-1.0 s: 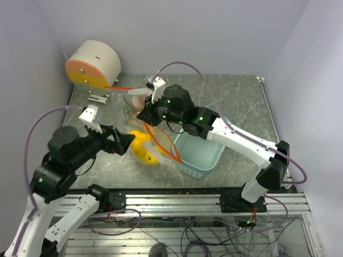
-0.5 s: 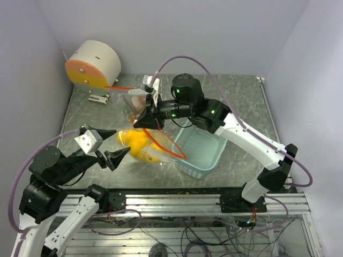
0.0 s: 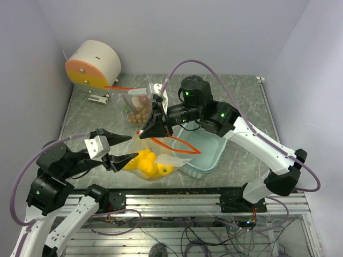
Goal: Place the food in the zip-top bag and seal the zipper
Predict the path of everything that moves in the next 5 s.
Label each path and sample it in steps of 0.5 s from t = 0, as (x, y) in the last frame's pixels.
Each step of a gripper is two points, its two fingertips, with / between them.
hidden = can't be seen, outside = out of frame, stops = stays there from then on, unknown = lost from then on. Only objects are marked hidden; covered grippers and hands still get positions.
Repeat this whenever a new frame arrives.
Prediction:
clear zip-top bag with orange zipper: (159, 155) (155, 157) (156, 158) (154, 157) (153, 156) (151, 154) stops
yellow toy fruit and vegetables: (148, 163) (146, 165) (146, 164) (145, 164) (144, 164) (143, 162) (143, 162) (143, 162) (140, 162) (139, 161) (141, 160)
robot's left gripper: (132, 137)/(138, 153) (143, 134)/(146, 143) (147, 139)/(148, 144) (148, 141)/(150, 151) (150, 142)/(150, 142) (147, 141)/(147, 141) (147, 141)/(147, 141) (147, 141)/(147, 141) (146, 140)/(146, 140) (147, 139)/(147, 139) (149, 137)/(149, 137)
robot's right gripper: (140, 136)/(140, 134) (140, 139)/(140, 137) (142, 140)/(142, 138) (140, 138)/(140, 136) (141, 137)/(141, 134) (149, 140)/(147, 126) (139, 137)/(138, 127) (137, 136)/(137, 133) (139, 133)/(138, 131) stops

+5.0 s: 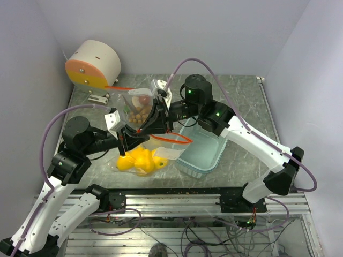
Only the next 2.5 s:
clear zip-top bag with orange zipper: (150, 153) (144, 155) (138, 153) (132, 153) (129, 150) (126, 146)
yellow toy fruit and vegetables: (141, 160) (134, 163) (128, 162) (122, 164) (122, 163) (120, 158)
robot's left gripper: (149, 137)/(149, 137) (145, 140)/(145, 140) (143, 138)/(143, 138) (132, 134)/(132, 134) (122, 129)/(122, 129) (122, 121)/(122, 121)
robot's right gripper: (139, 133)/(139, 132) (140, 135)/(139, 134) (142, 135)/(141, 133) (150, 134)/(150, 133) (163, 132)/(163, 131) (163, 119)/(174, 105)

